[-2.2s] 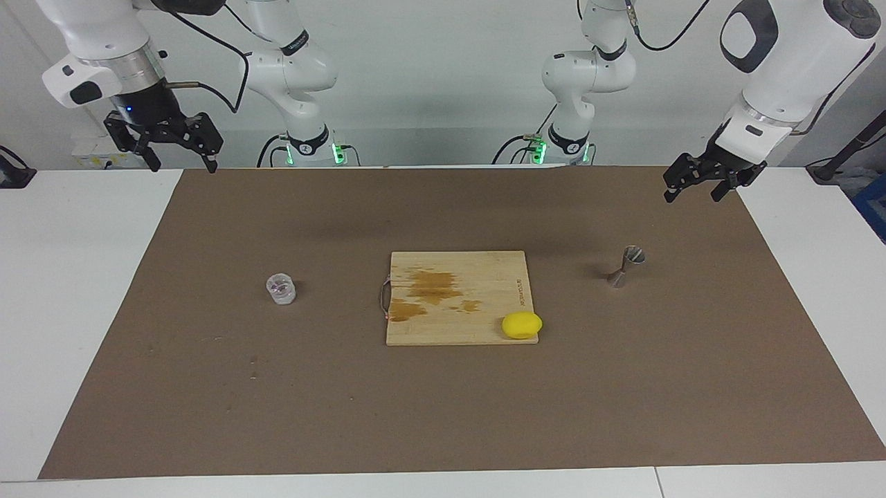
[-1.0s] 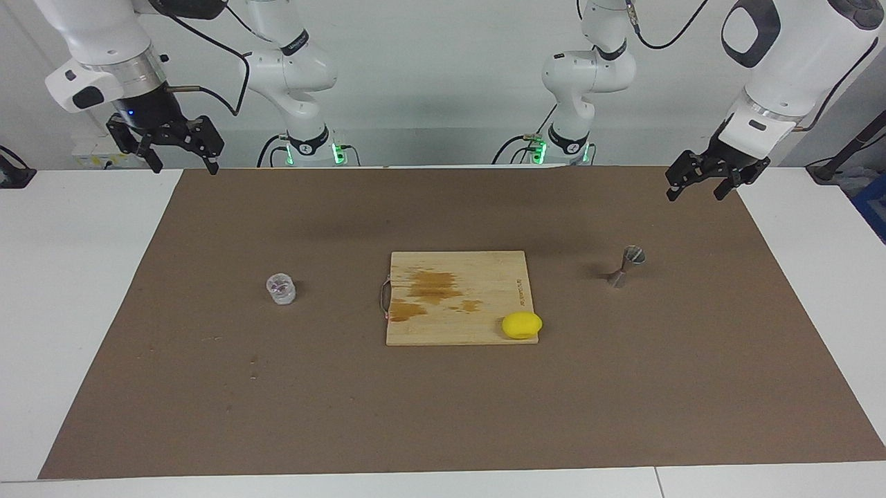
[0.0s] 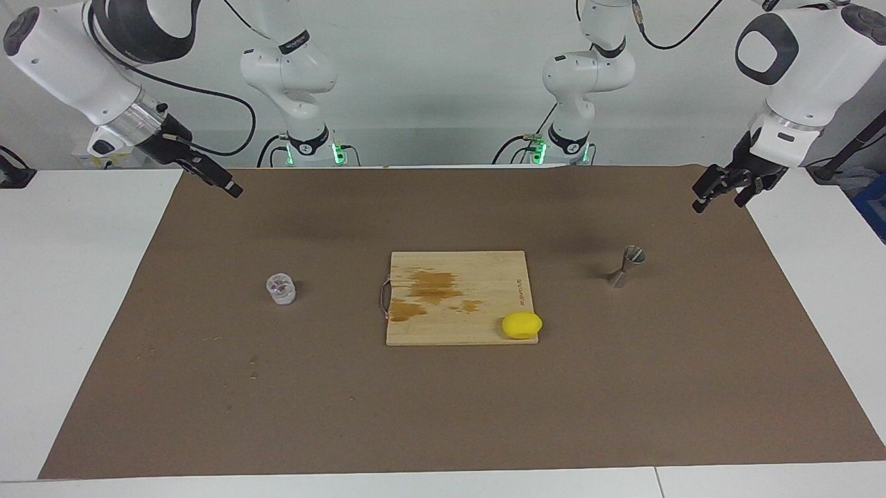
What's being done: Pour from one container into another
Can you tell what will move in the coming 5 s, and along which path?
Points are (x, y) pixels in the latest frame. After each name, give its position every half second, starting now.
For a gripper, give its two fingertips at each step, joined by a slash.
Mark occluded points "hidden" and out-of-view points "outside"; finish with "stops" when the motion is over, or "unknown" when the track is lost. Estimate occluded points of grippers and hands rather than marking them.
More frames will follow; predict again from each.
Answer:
robot's left gripper: (700, 209)/(738, 203) (713, 217)/(728, 205) (715, 220)/(706, 200) (710, 216)/(691, 192) (711, 215)/(693, 193) (707, 210)/(698, 198) (708, 210)/(700, 199) (700, 224)/(694, 210) (701, 219)/(688, 205) (696, 232)/(678, 219) (686, 227)/(672, 231)
robot's right gripper: (216, 182)/(239, 194) (232, 196)/(239, 210) (232, 222)/(231, 239) (250, 229)/(243, 255) (262, 240)/(254, 271) (264, 254)/(257, 287) (276, 263)/(270, 296) (280, 266)/(274, 300) (282, 268)/(276, 301) (285, 272)/(279, 304) (286, 275)/(282, 303)

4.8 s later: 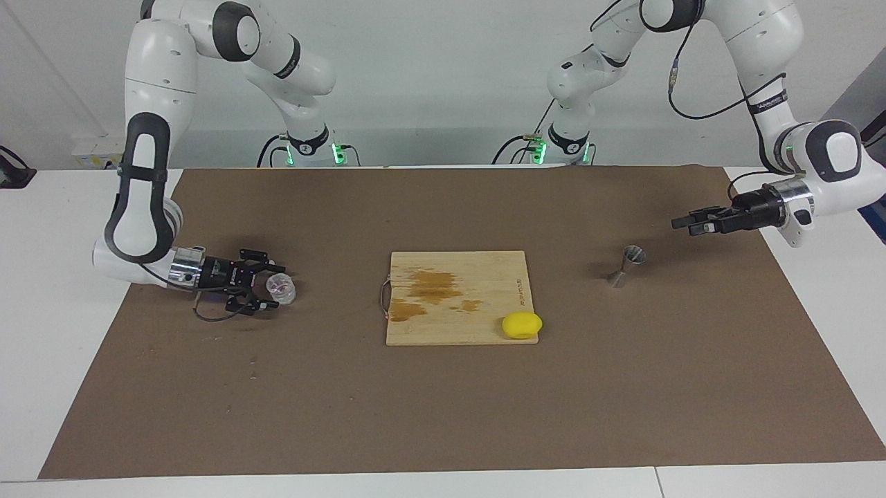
small clear glass cup: (281, 288) (281, 288) (281, 288) (282, 285) (286, 277) (301, 273) (316, 271) (321, 268) stops
robot's left gripper: (691, 230)/(675, 225) (678, 220)/(663, 231) (684, 207)/(672, 236) (681, 208)/(680, 249) (665, 225)/(670, 262) (649, 235)/(658, 268) (632, 237)/(641, 268) stops
robot's right gripper: (285, 273)/(279, 305) (288, 280)/(284, 299) (288, 282)/(285, 299) (288, 279)/(284, 297) (294, 269)/(289, 288) (308, 267)/(303, 287) (324, 264)/(320, 284) (329, 261)/(324, 281) stops

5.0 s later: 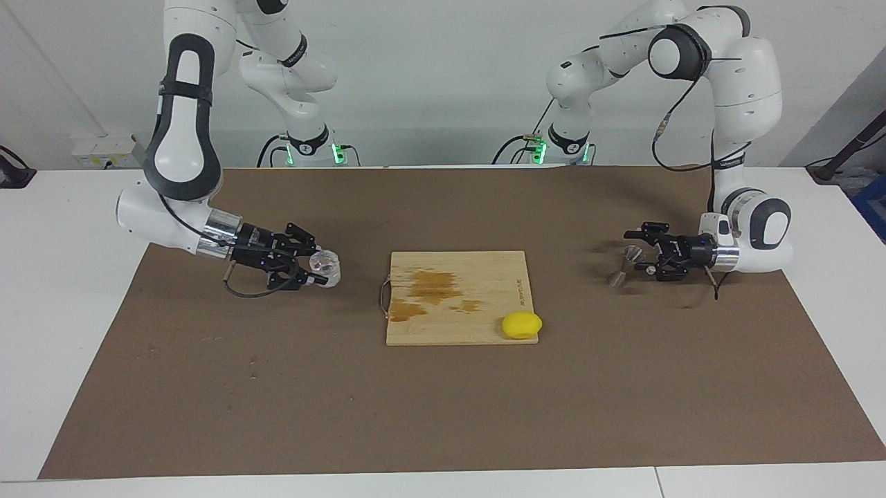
small clear glass cup: (324, 268) (324, 268) (324, 268) (324, 266) (328, 259) (328, 256) (325, 257) (327, 259) (330, 258) (339, 257) (357, 257)
metal jigger: (626, 266) (624, 264) (620, 259) (584, 255) (539, 251) (491, 255) (472, 265) (465, 275) stops
robot's left gripper: (627, 237)/(636, 265) (625, 243)/(630, 259) (622, 238)/(627, 255) (588, 232)/(592, 250) (539, 229)/(541, 248) (485, 235)/(489, 254) (465, 245)/(471, 264) (456, 255)/(463, 273) (457, 258)/(463, 275) (462, 254)/(475, 285) (485, 261)/(502, 293)
robot's right gripper: (333, 261)/(328, 280) (333, 261)/(328, 280) (333, 261)/(328, 280) (333, 259)/(328, 279) (337, 251)/(332, 271) (337, 248)/(332, 269) (334, 249)/(328, 270) (335, 251)/(329, 271) (337, 250)/(331, 271) (347, 250)/(342, 271) (365, 249)/(360, 270)

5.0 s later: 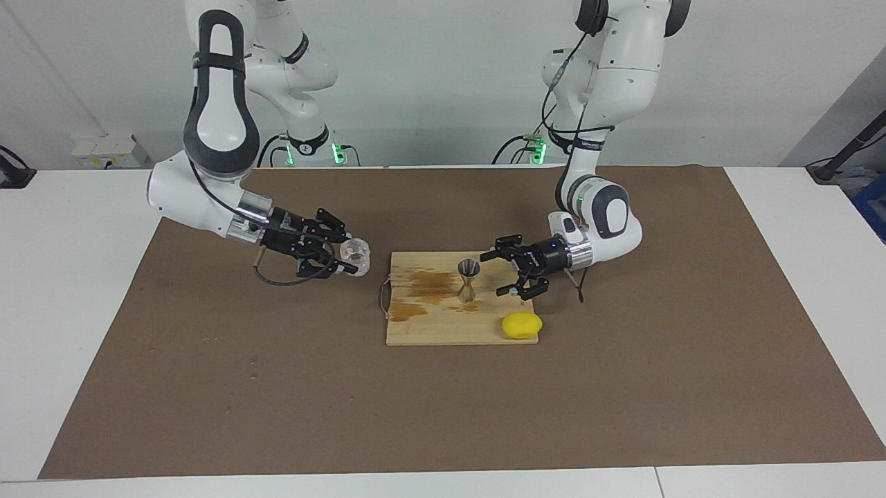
small clear glass cup: (354, 257) (390, 257) (418, 252) (440, 249) (444, 252) (447, 255) (450, 255) stops
robot's left gripper: (482, 261)/(499, 293) (530, 248)/(545, 281) (602, 217)/(617, 250) (649, 198)/(664, 231) (682, 196)/(703, 229) (683, 187)/(716, 217) (675, 175)/(718, 195) (680, 167)/(726, 180) (685, 168)/(731, 178) (693, 166)/(738, 175) (679, 171)/(724, 173)
robot's right gripper: (362, 249)/(358, 269) (395, 249)/(391, 270) (431, 244)/(428, 263) (443, 245)/(441, 264) (447, 247)/(445, 266) (450, 253)/(449, 272) (452, 253)/(452, 271) (449, 250)/(450, 269) (450, 247)/(451, 266) (447, 249)/(447, 267) (453, 246)/(454, 265)

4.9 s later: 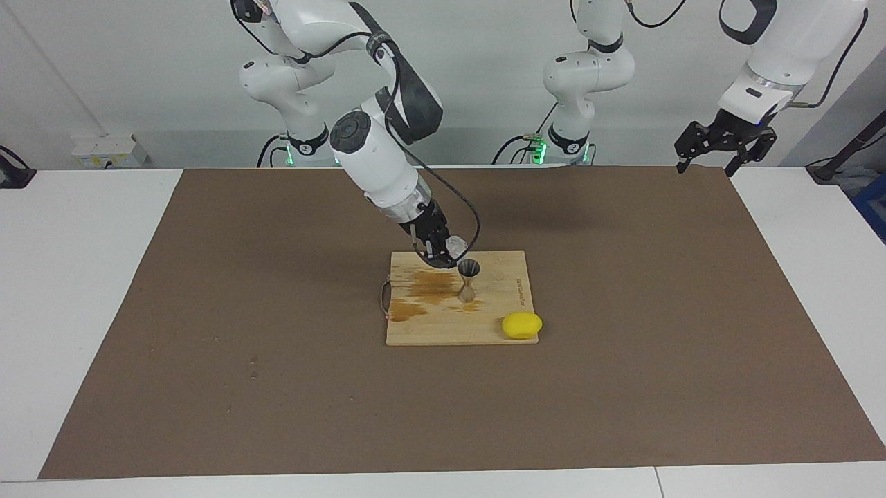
small clear glass cup: (453, 249) (451, 249) (454, 250) (454, 252) (454, 252) (456, 253) (457, 253) (458, 253) (460, 255) (438, 258) (388, 262)
robot's left gripper: (683, 170)/(728, 172) (689, 178)/(735, 179) (692, 196)/(739, 198) stops
robot's right gripper: (451, 247)/(452, 265) (450, 248)/(451, 266) (452, 249)/(452, 268) (451, 250)/(452, 269) (451, 251)/(451, 269) (453, 251)/(453, 269) (452, 254)/(452, 272) (452, 253)/(452, 272) (460, 253)/(459, 272) (443, 255)/(440, 274) (392, 256)/(387, 277)

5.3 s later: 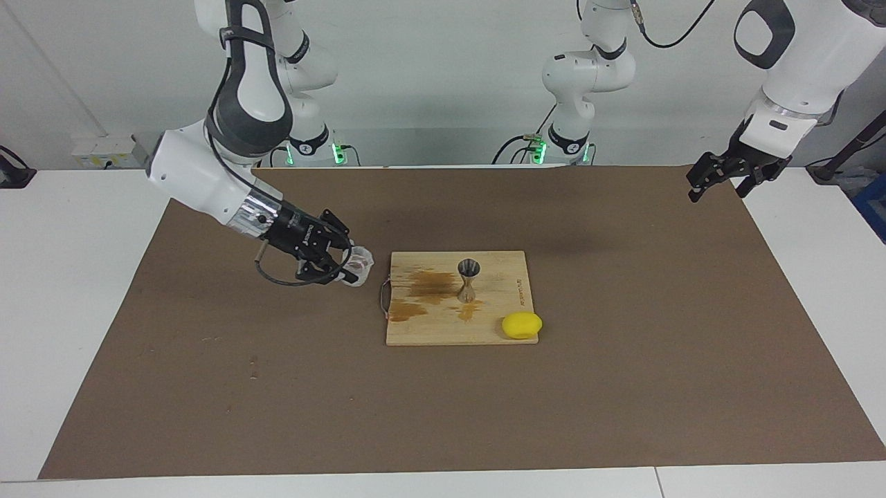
small clear glass cup: (356, 266) (306, 264) (279, 271) (284, 286) (279, 291) (282, 293) (297, 295) (304, 296) stops
robot's right gripper: (362, 258)/(356, 279) (315, 257)/(309, 277) (288, 263)/(281, 282) (292, 281)/(287, 298) (289, 285)/(283, 302) (289, 287)/(283, 304) (307, 289)/(301, 307) (313, 290)/(307, 308) stops

